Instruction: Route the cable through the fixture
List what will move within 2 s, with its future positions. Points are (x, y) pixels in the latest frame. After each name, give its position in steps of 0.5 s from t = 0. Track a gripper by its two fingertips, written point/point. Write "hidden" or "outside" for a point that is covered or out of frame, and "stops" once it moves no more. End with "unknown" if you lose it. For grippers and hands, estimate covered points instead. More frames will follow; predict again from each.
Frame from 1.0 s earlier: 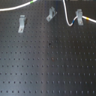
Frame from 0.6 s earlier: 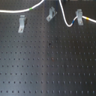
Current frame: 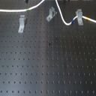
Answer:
white cable with colored bands: (57, 2) (53, 3) (52, 5) (51, 7) (50, 9)
robot gripper: outside outside (49, 5)/(51, 3) (48, 8)/(50, 6) (49, 11)/(51, 10)

